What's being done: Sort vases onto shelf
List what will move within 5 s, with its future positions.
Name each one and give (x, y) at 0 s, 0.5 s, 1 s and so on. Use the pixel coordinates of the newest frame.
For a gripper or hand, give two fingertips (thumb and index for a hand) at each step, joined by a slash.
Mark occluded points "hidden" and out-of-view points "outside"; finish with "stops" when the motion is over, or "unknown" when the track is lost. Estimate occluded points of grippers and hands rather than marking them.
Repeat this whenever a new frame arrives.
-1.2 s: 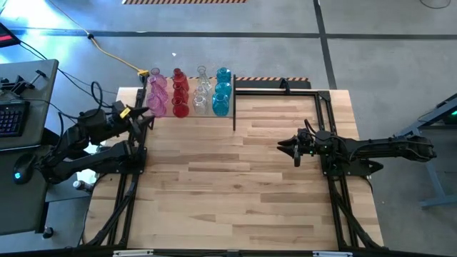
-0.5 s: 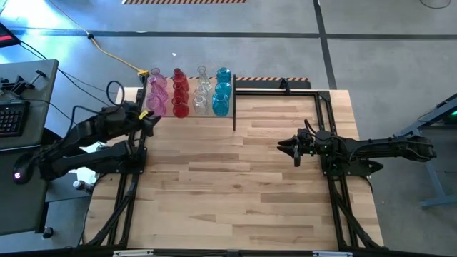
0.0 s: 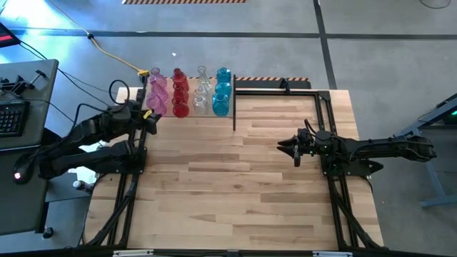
robot's left gripper: (155, 110)/(162, 114) (154, 109)/(161, 113) (156, 109)/(163, 112) (156, 108)/(161, 114) (159, 113)/(162, 121) (167, 116)/(169, 125) (176, 121)/(178, 129) stops

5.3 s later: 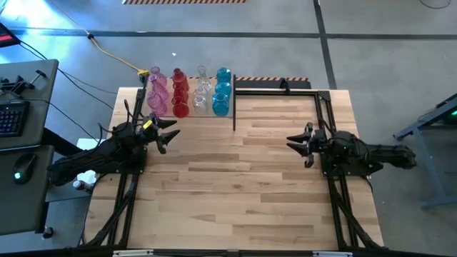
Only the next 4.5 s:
gloved human hand: outside outside outside outside outside outside outside (4, 173)/(16, 171) (6, 171)/(19, 169) (11, 167)/(23, 164)

